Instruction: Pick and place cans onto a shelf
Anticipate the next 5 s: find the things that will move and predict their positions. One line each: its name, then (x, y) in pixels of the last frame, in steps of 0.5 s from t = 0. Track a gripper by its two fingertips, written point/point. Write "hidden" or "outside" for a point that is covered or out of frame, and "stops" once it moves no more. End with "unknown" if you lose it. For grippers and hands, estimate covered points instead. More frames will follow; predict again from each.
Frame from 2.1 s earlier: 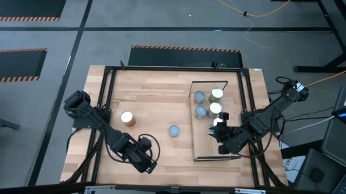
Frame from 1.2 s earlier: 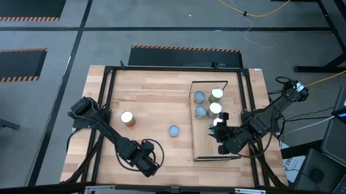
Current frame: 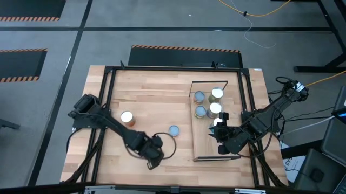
robot's left gripper: (152, 153)/(152, 153) (160, 137)/(160, 137) (162, 132)/(162, 133) (161, 131)/(162, 134) (162, 130)/(162, 134) (163, 125)/(163, 129) (157, 131)/(157, 135) (156, 143)/(156, 147) stops
robot's right gripper: (209, 134)/(209, 129) (209, 134)/(209, 129) (209, 134)/(209, 129) (209, 134)/(209, 129) (209, 134)/(209, 129) (204, 136)/(204, 131) (194, 133)/(194, 127) (174, 137)/(173, 132) (165, 135)/(164, 131) (162, 133)/(161, 129) (163, 133)/(162, 129)

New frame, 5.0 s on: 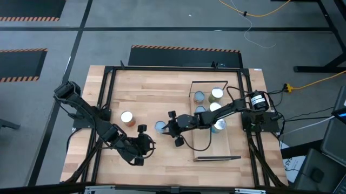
robot's left gripper: (156, 144)/(156, 148) (156, 144)/(156, 148) (156, 144)/(156, 148) (156, 144)/(156, 148) (156, 144)/(156, 148) (156, 144)/(156, 148) (156, 144)/(156, 148) (156, 144)/(156, 149) (156, 144)/(156, 149) (158, 151)/(159, 155) (162, 148)/(163, 152)
robot's right gripper: (163, 133)/(162, 129) (163, 133)/(162, 129) (164, 132)/(163, 128) (164, 130)/(164, 130) (163, 130)/(163, 130) (162, 130)/(162, 130) (162, 129)/(162, 129) (164, 128)/(164, 128) (165, 130)/(165, 129) (165, 125)/(164, 119) (164, 126)/(163, 120)

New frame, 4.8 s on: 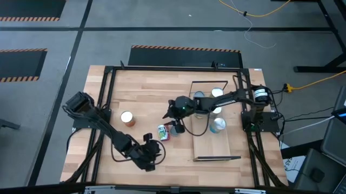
can with colourful label: (164, 133) (163, 132) (163, 133) (164, 133) (164, 134) (163, 132) (162, 125) (173, 110) (192, 121) (199, 125) (202, 128)
robot's left gripper: (161, 151)/(162, 155) (164, 145)/(164, 149) (163, 145)/(164, 148) (164, 143)/(165, 147) (164, 144)/(165, 147) (163, 148)/(163, 151) (162, 150)/(162, 153) stops
robot's right gripper: (164, 125)/(163, 119) (164, 122)/(162, 116) (166, 129)/(164, 124) (168, 134)/(165, 130) (167, 133)/(166, 132) (166, 132)/(166, 131) (165, 123)/(165, 123) (176, 111)/(176, 110) (197, 122)/(197, 121) (205, 128)/(205, 128) (205, 132)/(204, 132)

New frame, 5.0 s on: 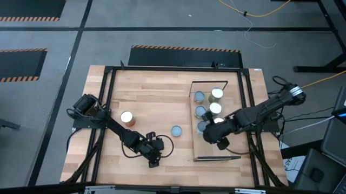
robot's left gripper: (162, 150)/(162, 154) (162, 150)/(162, 154) (162, 150)/(162, 154) (162, 150)/(162, 154) (162, 150)/(162, 154) (163, 151)/(164, 154) (172, 153)/(172, 157) (164, 140)/(165, 144) (138, 122)/(140, 125) (127, 117)/(129, 120) (130, 114)/(133, 117)
robot's right gripper: (205, 132)/(204, 132) (204, 132)/(204, 131) (204, 132)/(204, 131) (205, 133)/(204, 130) (205, 132)/(203, 130) (203, 132)/(201, 129) (200, 133)/(199, 130) stops

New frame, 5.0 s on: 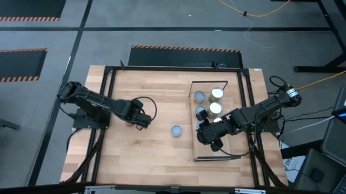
orange can with shiny lid: (128, 119) (128, 119) (128, 119) hidden hidden hidden hidden (150, 143) (149, 142) hidden hidden
robot's left gripper: (130, 114)/(133, 117) (132, 114)/(135, 117) (129, 116)/(132, 118) (131, 117)/(132, 119) (137, 121)/(137, 121) (155, 137)/(155, 137) (153, 147)/(153, 147) (149, 148)/(149, 148) (149, 147)/(149, 148) (149, 146)/(149, 149) (152, 148)/(152, 150)
robot's right gripper: (198, 134)/(197, 131) (198, 134)/(197, 131) (198, 134)/(197, 131) (198, 134)/(197, 131) (198, 134)/(197, 131) (197, 134)/(195, 131) (190, 135)/(189, 132) (185, 129)/(184, 126) (181, 132)/(180, 129) (177, 136)/(176, 133) (171, 136)/(169, 134)

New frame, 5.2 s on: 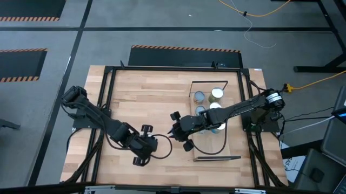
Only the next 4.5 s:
orange can with shiny lid: hidden (149, 142) (149, 142) (149, 142) (149, 142) (149, 142) (149, 142) (149, 141) (162, 141) (177, 141)
robot's left gripper: (154, 147)/(153, 150) (145, 132)/(145, 134) (141, 129)/(140, 132) stops
robot's right gripper: (169, 137)/(168, 134) (167, 136)/(165, 133) (162, 142)/(159, 133) (156, 148)/(152, 140) (150, 151)/(147, 144) (152, 149)/(149, 142) (151, 148)/(150, 144) (150, 146)/(150, 146) (154, 148)/(154, 148) (175, 147)/(175, 147)

